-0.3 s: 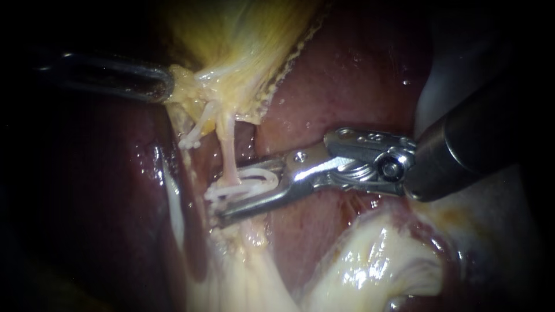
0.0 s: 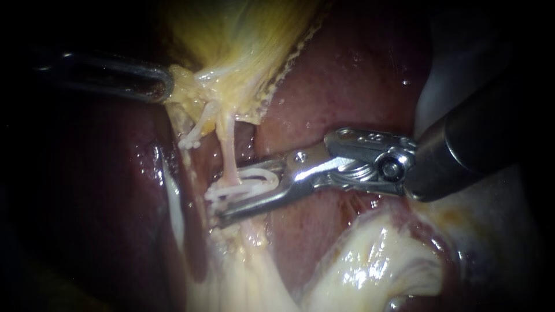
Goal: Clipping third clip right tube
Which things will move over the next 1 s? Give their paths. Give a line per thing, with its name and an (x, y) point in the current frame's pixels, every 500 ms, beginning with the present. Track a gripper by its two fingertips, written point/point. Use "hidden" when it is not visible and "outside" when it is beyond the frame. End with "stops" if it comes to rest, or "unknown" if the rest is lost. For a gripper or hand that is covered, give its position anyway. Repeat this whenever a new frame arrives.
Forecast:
white surgical clip: (246, 191) (236, 133) (232, 127)
right gripper: (212, 222)/(211, 180) (198, 159)/(202, 120) (193, 151)/(198, 114)

